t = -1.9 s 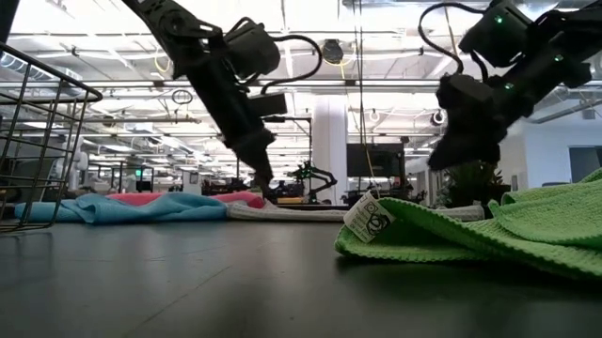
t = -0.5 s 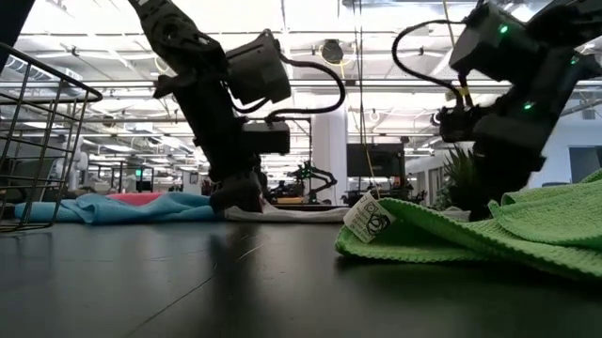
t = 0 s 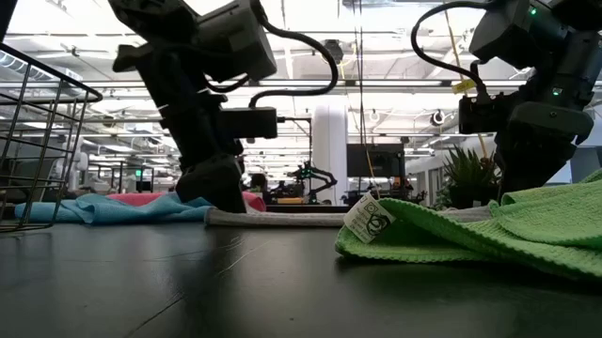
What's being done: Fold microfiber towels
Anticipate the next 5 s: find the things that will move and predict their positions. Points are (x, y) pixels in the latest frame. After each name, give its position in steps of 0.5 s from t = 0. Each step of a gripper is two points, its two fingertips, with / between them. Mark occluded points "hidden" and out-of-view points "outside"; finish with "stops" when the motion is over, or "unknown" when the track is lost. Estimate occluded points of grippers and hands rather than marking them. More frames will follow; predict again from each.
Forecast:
robot's left gripper: (234, 229)/(234, 230) (248, 211)/(248, 211) (273, 171)/(274, 172) (279, 161)/(280, 161) (265, 140)/(268, 139) (239, 165)/(243, 164) stops
robot's right gripper: (500, 217)/(500, 217) (467, 194)/(467, 194) (429, 174)/(429, 174) (395, 157)/(398, 159) (393, 118)/(399, 129) (437, 132)/(447, 138) (441, 176)/(454, 183) (443, 194)/(457, 202) (437, 198)/(451, 206) (434, 209)/(448, 216) (416, 166)/(427, 177)

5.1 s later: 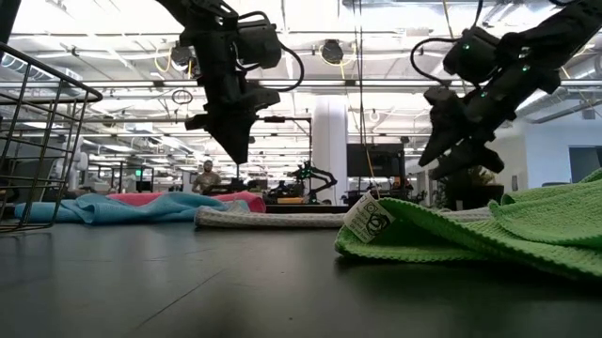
robot's left gripper: (241, 163)/(245, 162) (241, 163)/(245, 162) (242, 163)/(246, 162) (242, 163)/(245, 162) (243, 162)/(247, 161) (243, 163)/(246, 162) (243, 186)/(246, 185) (244, 193)/(247, 192) (231, 199)/(234, 200) (236, 206)/(240, 206) (226, 216)/(229, 217)
robot's right gripper: (421, 164)/(432, 175) (406, 99)/(412, 117) (397, 74)/(403, 86) (423, 133)/(432, 142) (456, 143)/(472, 156) (490, 154)/(508, 169) (505, 164)/(523, 177) (505, 198)/(525, 212) (506, 207)/(526, 219) (506, 207)/(525, 219) (501, 207)/(519, 218)

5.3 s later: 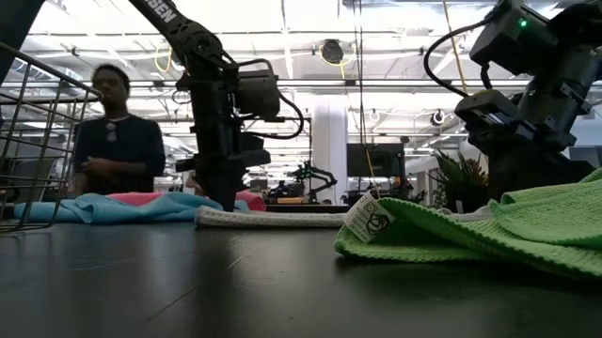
light grey microfiber towel: (356, 217) (352, 215) (348, 213) (341, 210) (326, 204) (312, 198) (294, 195) (288, 196) (290, 197) (288, 197) (284, 195)
robot's left gripper: (226, 217)/(229, 217) (226, 218)/(229, 218) (233, 217)/(234, 217) (240, 216)/(241, 216) (242, 216)/(242, 216) (234, 215)/(234, 215) (225, 163)/(226, 163) (240, 188)/(241, 188) (231, 198)/(232, 198) (228, 183)/(237, 184) (199, 104)/(208, 101)
robot's right gripper: (491, 204)/(503, 211) (504, 208)/(504, 208) (497, 196)/(497, 196) (440, 138)/(440, 138) (396, 135)/(396, 135) (316, 119)/(316, 119) (299, 124)/(299, 124) (295, 122)/(295, 122) (298, 126)/(298, 126) (298, 125)/(298, 125) (283, 109)/(283, 109)

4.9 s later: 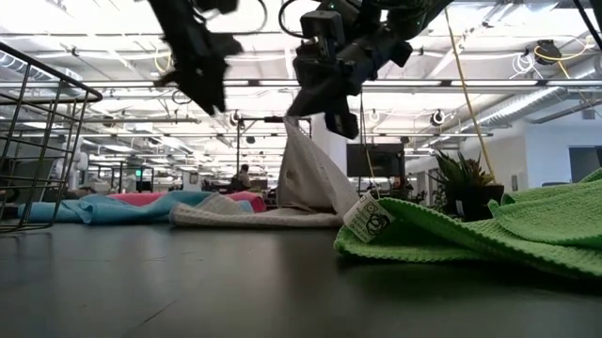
light grey microfiber towel: (286, 196) (277, 192) (246, 197) (245, 202) (244, 207) (261, 209) (282, 210) (306, 210) (327, 210) stops
robot's left gripper: (214, 113)/(223, 110) (180, 95)/(189, 92) (180, 99)/(188, 96) (180, 99)/(188, 96) (187, 97)/(195, 94) (193, 95)/(201, 92) (192, 95)/(201, 92) (198, 96)/(207, 92) (280, 136)/(289, 130) (303, 177)/(312, 171) (309, 170)/(319, 163)
robot's right gripper: (288, 114)/(288, 114) (257, 102)/(257, 102) (208, 137)/(208, 137) (205, 142)/(208, 163) (264, 139)/(268, 147) (289, 182)/(289, 182) (318, 226)/(318, 226) (372, 208)/(372, 208) (366, 132)/(366, 132) (380, 110)/(380, 110) (379, 109)/(379, 109)

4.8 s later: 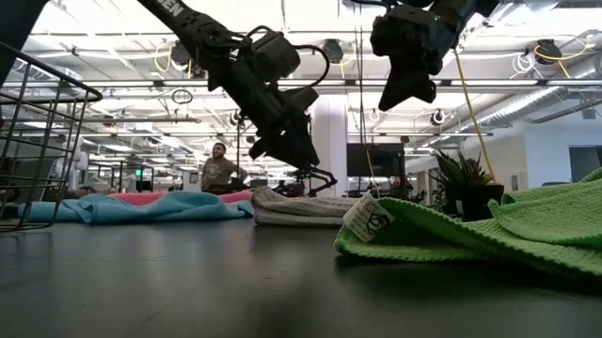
robot's left gripper: (311, 168)/(319, 162) (301, 179)/(315, 171) (301, 204)/(315, 194) (302, 204)/(316, 194) (307, 206)/(321, 195) (303, 208)/(317, 199) (307, 206)/(321, 195) (313, 201)/(316, 199) (304, 193)/(304, 193) (282, 206)/(285, 205) (277, 183)/(286, 178)

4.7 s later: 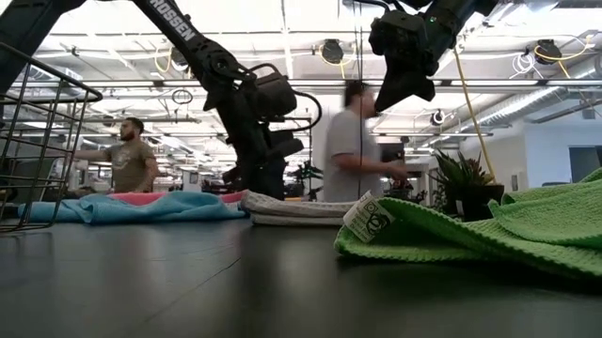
light grey microfiber towel: (323, 211) (323, 211) (323, 211) (327, 211) (357, 211) (376, 211) (376, 211) (376, 211) (379, 210) (379, 211) (374, 213)
robot's left gripper: (278, 207)/(284, 206) (288, 162)/(295, 157) (292, 159)/(298, 156) (287, 162)/(293, 159) (287, 162)/(293, 160) (324, 160)/(331, 156) (322, 201)/(323, 201) (319, 219)/(319, 219) (314, 225)/(314, 225) (312, 222)/(312, 222) (318, 164)/(318, 163)
robot's right gripper: (375, 110)/(375, 110) (387, 135)/(387, 135) (368, 186)/(368, 186) (375, 214)/(375, 214) (427, 221)/(427, 221) (389, 167)/(389, 167) (406, 189)/(406, 189) (417, 208)/(417, 208) (455, 233)/(455, 233) (444, 191)/(444, 191) (384, 154)/(384, 154)

